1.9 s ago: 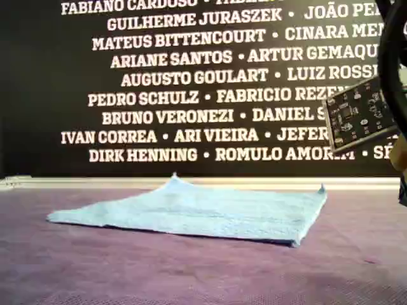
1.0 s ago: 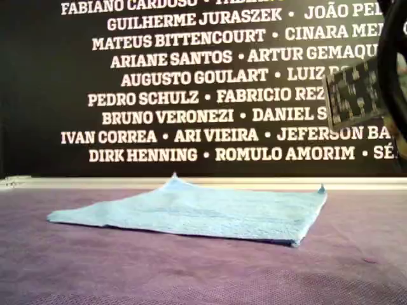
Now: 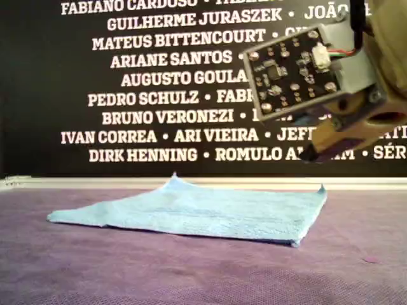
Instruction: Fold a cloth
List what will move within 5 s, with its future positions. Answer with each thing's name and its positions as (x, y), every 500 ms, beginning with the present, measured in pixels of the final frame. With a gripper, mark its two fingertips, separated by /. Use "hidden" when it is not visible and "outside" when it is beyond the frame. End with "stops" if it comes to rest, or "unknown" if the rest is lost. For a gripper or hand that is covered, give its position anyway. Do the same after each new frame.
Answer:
light blue cloth: (207, 212) (207, 212) (207, 212) (207, 211) (206, 211) (205, 210) (205, 210) (205, 209) (205, 208) (204, 208) (193, 209)
left gripper: outside outside outside (0, 201)/(3, 188) (0, 204)/(8, 186) (6, 210)/(20, 189) (30, 224)/(52, 204) (43, 222)/(62, 203) (55, 219)/(72, 201) (59, 218)/(70, 205) (44, 222)/(51, 211)
right gripper: (303, 158)/(295, 122) (307, 222)/(293, 188) (292, 218)/(279, 190) (285, 235)/(272, 207) (283, 242)/(270, 215) (282, 247)/(268, 221) (281, 247)/(268, 221) (278, 245)/(267, 219) (275, 243)/(265, 218) (273, 239)/(268, 224) (277, 226)/(273, 216)

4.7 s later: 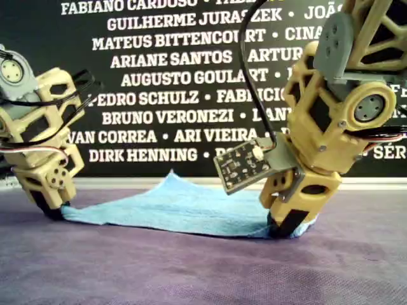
light blue cloth: (203, 208) (187, 209) (171, 210) (164, 213) (168, 207) (182, 194) (187, 194) (185, 192) (181, 201) stops
left gripper: (60, 218)/(67, 208) (32, 224)/(41, 213) (8, 229)/(17, 217) (0, 230)/(8, 216) (19, 215)/(25, 205) (66, 185)/(71, 180) (97, 177)/(102, 171) (97, 176)/(102, 168) (96, 185)/(103, 162) (66, 129)/(74, 105) (23, 35)/(31, 16)
right gripper: (273, 237)/(269, 227) (280, 218)/(276, 209) (286, 209)/(283, 200) (293, 221)/(289, 212) (294, 199)/(290, 191) (286, 165)/(282, 159) (279, 160)/(276, 156) (275, 163)/(271, 156) (283, 159)/(272, 143) (305, 103)/(296, 89) (331, 27)/(324, 14)

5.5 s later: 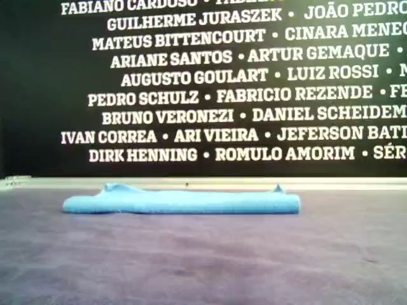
light blue cloth: (181, 201) (181, 201) (181, 201) (181, 201) (181, 201) (181, 201) (183, 201) (185, 201) (186, 200) (186, 199) (188, 192)
left gripper: outside outside outside outside outside (60, 215)/(76, 183) (69, 213)/(84, 182) (75, 212)/(89, 182) (79, 211)/(89, 188) (79, 211)/(86, 201) (79, 191)/(85, 183)
right gripper: outside outside (354, 132)/(348, 111) (333, 159)/(328, 137) (313, 186)/(307, 162) (293, 212)/(286, 187) (286, 211)/(279, 188) (283, 213)/(277, 192) (282, 213)/(276, 196) (282, 213)/(279, 205) (284, 196)/(280, 188)

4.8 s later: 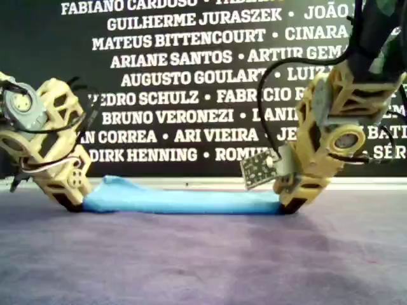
light blue cloth: (186, 199) (191, 180) (197, 195) (202, 203) (192, 212) (192, 213) (194, 213) (192, 213) (180, 214) (171, 215) (168, 219)
left gripper: (79, 210)/(85, 202) (79, 161)/(85, 154) (49, 192)/(55, 184) (27, 206)/(34, 199) (34, 207)/(45, 200) (40, 210)/(62, 183) (59, 219)/(80, 193) (66, 226)/(82, 204) (44, 226)/(57, 209) (22, 227)/(33, 212) (11, 235)/(29, 215)
right gripper: (282, 213)/(279, 205) (286, 170)/(282, 163) (302, 180)/(299, 172) (312, 184)/(309, 175) (315, 214)/(312, 203) (312, 212)/(308, 202) (312, 212)/(308, 202) (310, 213)/(306, 202) (302, 214)/(298, 203) (297, 213)/(292, 201) (296, 212)/(291, 200)

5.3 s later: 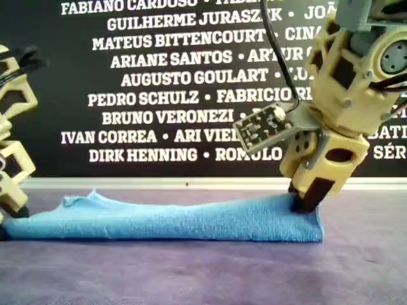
light blue cloth: (167, 220) (165, 224) (167, 226) (167, 226) (167, 226) (167, 226) (166, 225) (167, 222) (170, 216) (141, 214) (114, 206)
left gripper: (5, 240)/(26, 216) (0, 235)/(13, 208) outside outside outside outside outside outside outside outside outside
right gripper: (296, 212)/(291, 200) (309, 199)/(295, 174) (326, 156)/(313, 125) (341, 179)/(327, 142) (338, 222)/(319, 184) (332, 251)/(311, 213) (324, 252)/(304, 220) (308, 228)/(295, 206) (280, 177)/(274, 168) (160, 170)/(155, 162) (85, 158)/(80, 151)

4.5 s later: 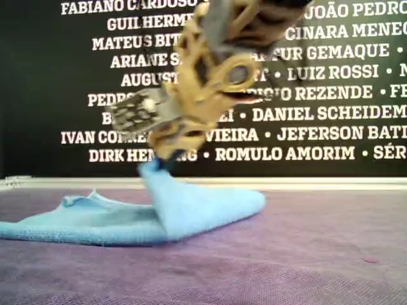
light blue cloth: (141, 214) (114, 206) (102, 207) (100, 212) stops
right gripper: (160, 170)/(155, 162) (85, 158)/(80, 151) (57, 165)/(51, 152) (70, 179)/(61, 157) (128, 157)/(116, 135) (235, 86)/(226, 65) (331, 45)/(324, 27) (378, 74)/(372, 60) (376, 111)/(373, 98) outside outside

